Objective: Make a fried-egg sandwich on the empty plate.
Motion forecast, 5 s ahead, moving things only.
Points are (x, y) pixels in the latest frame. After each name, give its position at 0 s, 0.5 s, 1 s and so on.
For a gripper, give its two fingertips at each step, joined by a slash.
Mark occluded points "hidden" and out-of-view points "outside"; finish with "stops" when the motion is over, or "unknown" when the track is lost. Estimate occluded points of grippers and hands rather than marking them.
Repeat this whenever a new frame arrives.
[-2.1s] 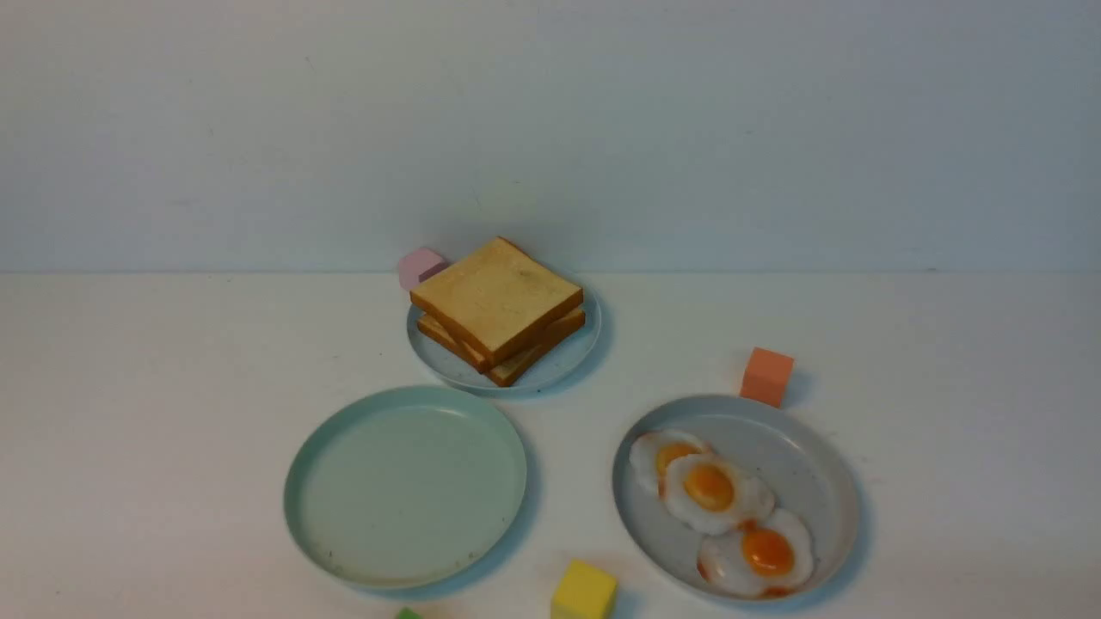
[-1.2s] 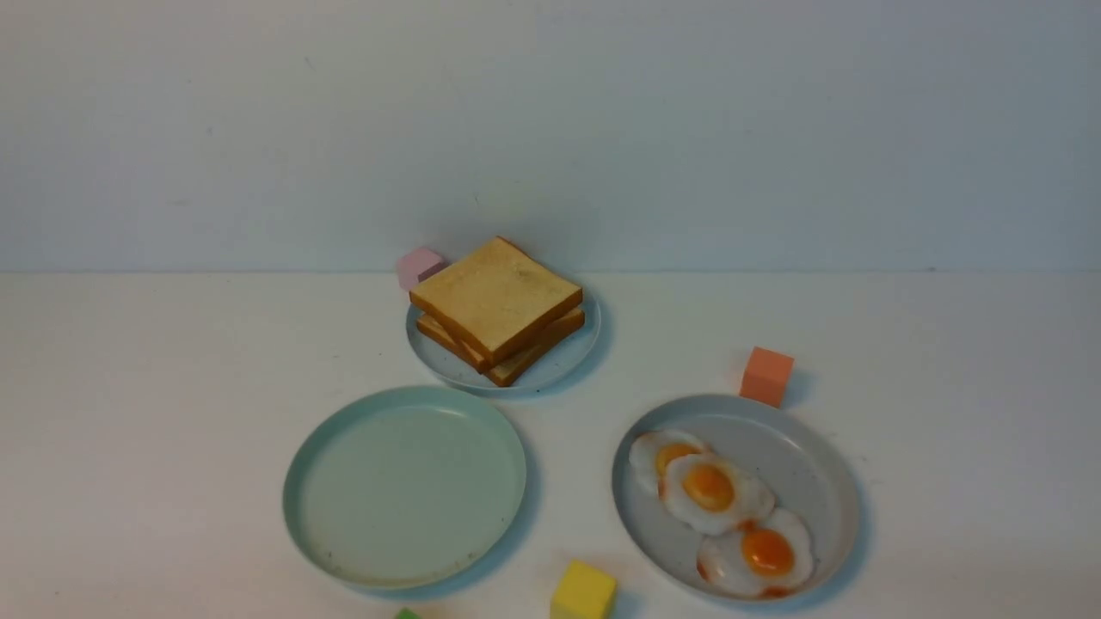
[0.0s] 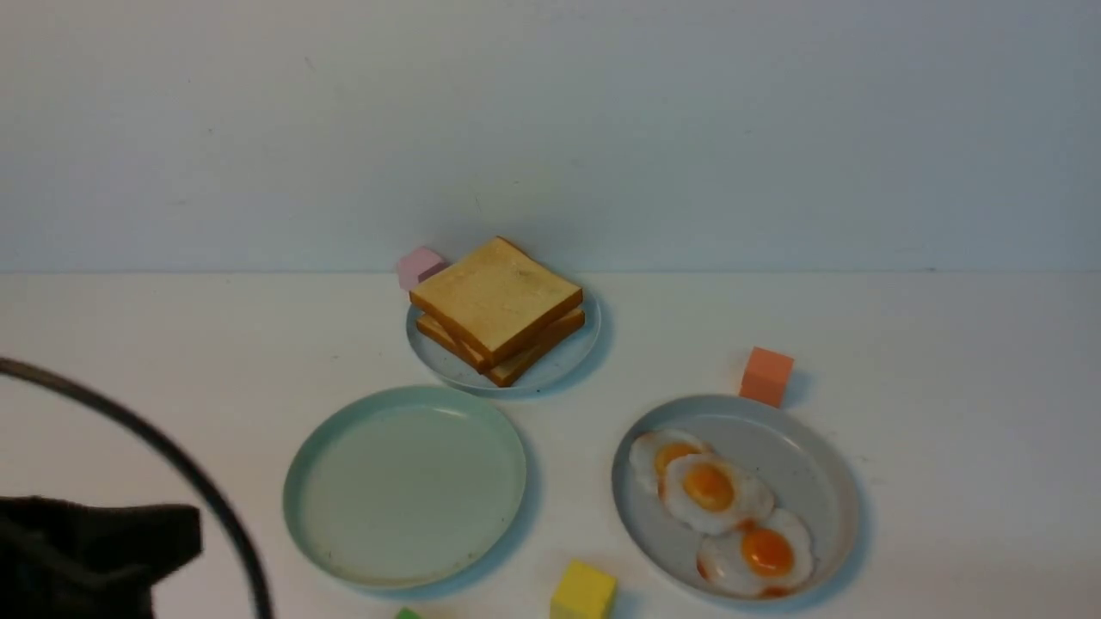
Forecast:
toast slice: (495, 299) (495, 299) (495, 299) (495, 299) (495, 299) (467, 299) (432, 298) (408, 344) (401, 442) (404, 468) (409, 485)
robot's left gripper: (176, 528)/(176, 528) (321, 470)/(321, 470) (498, 344)/(498, 344) (507, 299)/(530, 314) (506, 309)/(546, 338) (519, 319)/(530, 327) (509, 216)/(516, 220) (423, 401)/(430, 408) (434, 455)/(439, 461) (437, 478)/(442, 484) (424, 466)/(455, 501)

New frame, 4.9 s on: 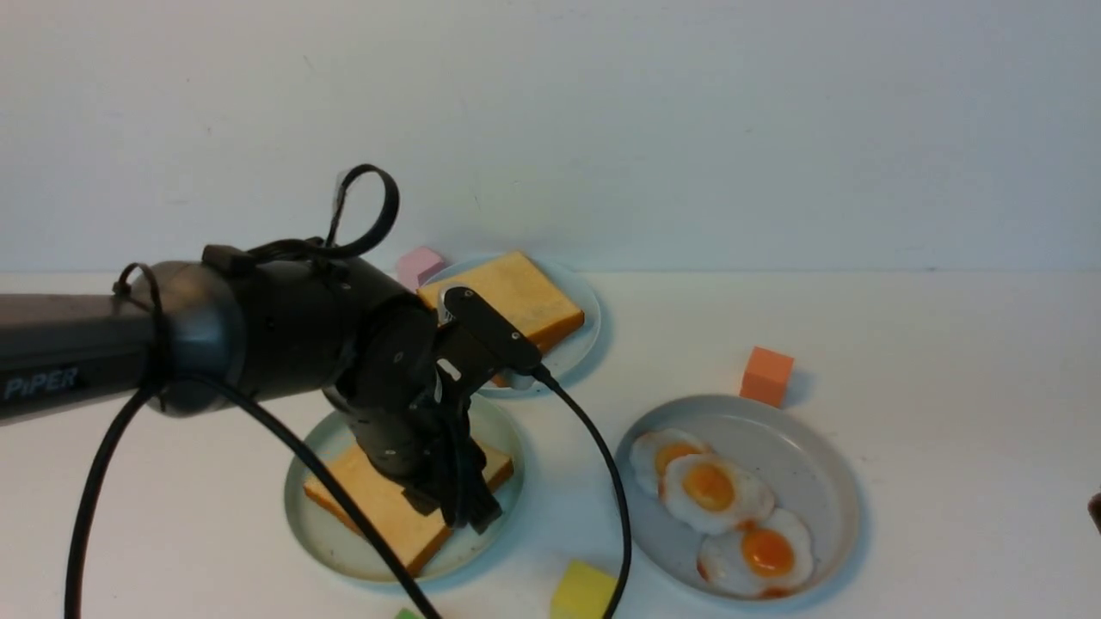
fried egg: (716, 492) (716, 492) (716, 492) (716, 492) (716, 492) (717, 490) (725, 483) (737, 407) (492, 423) (423, 432) (421, 444)
robot's left gripper: (428, 467)/(452, 495) (468, 337)/(475, 340) (194, 446)/(194, 446) (134, 498)/(134, 498) (146, 531)/(146, 531) (151, 549)/(151, 550) (152, 553)/(152, 553) (152, 561)/(152, 561) (60, 563)/(61, 563) (38, 557)/(39, 557) (39, 558)/(40, 558)
robot's right gripper: outside (983, 516)/(1000, 499) (775, 542)/(793, 533) (702, 559)/(754, 506) (672, 539)/(724, 477) (686, 534)/(722, 483) (719, 474)/(725, 465) (740, 428)/(746, 419) (456, 401)/(463, 391) (404, 419)/(410, 410) (413, 431)/(418, 422)

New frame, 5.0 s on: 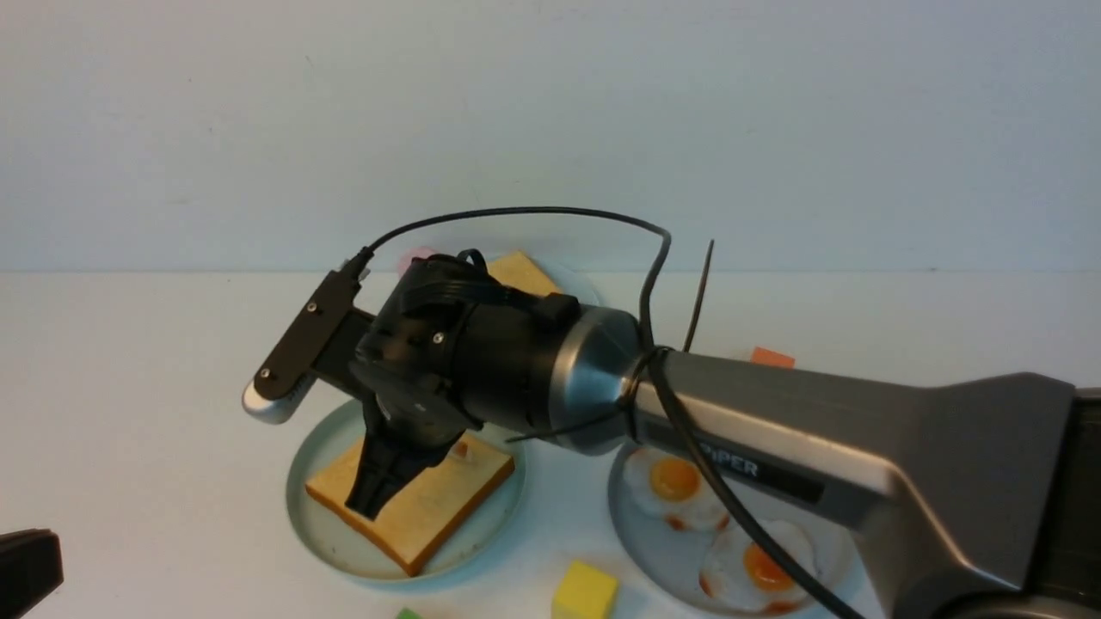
toast slice: (501, 309) (501, 309) (501, 309) (501, 309) (501, 309) (501, 309) (501, 309) (479, 252) (458, 194) (398, 343) (392, 447)
fried egg: (421, 444) (409, 485) (406, 488) (406, 488) (406, 488) (406, 488) (406, 488) (406, 488) (406, 488) (398, 486) (384, 483)
robot's left gripper: (39, 558)/(40, 558) (54, 570)/(55, 570) (126, 616)/(126, 616) (429, 441)/(429, 441) (516, 345)/(516, 345) (499, 322)/(521, 340) (491, 331)/(519, 359) (503, 341)/(505, 344) (469, 209)/(469, 209) (403, 431)/(403, 431) (412, 479)/(412, 479)
robot's right gripper: (413, 431)/(418, 422) (355, 510)/(416, 436) (484, 379)/(505, 356) (893, 400)/(893, 400) outside outside outside outside outside outside outside

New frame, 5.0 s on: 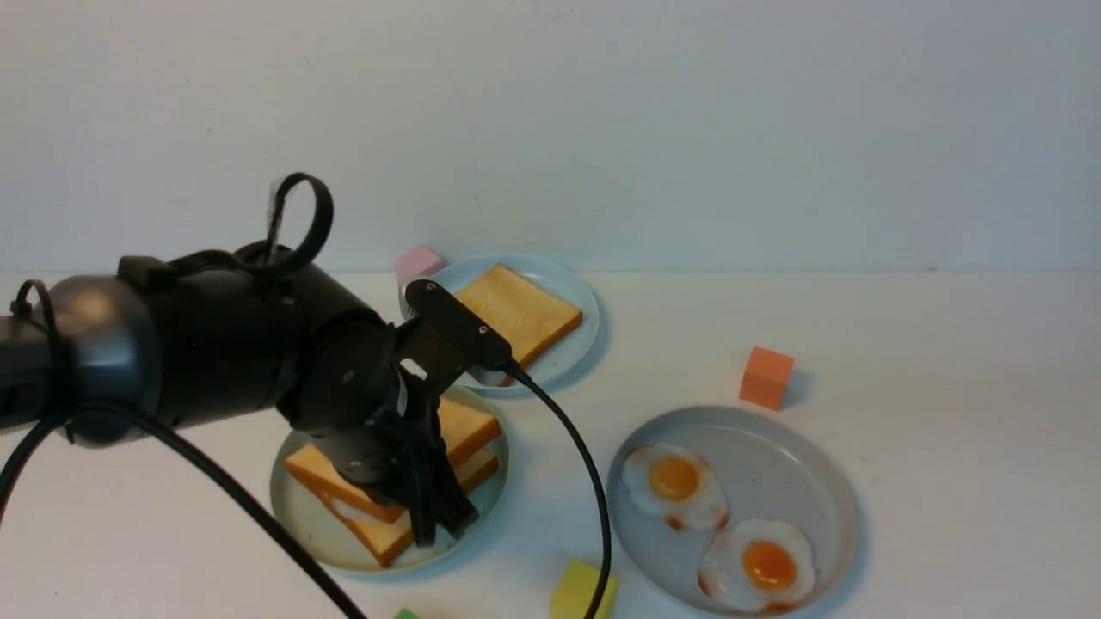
robot's left gripper: (412, 479)/(412, 479) (405, 482)/(409, 486) (387, 476)/(398, 488) (375, 461)/(404, 495) (346, 355)/(346, 355) (113, 564)/(113, 564) outside outside outside outside outside

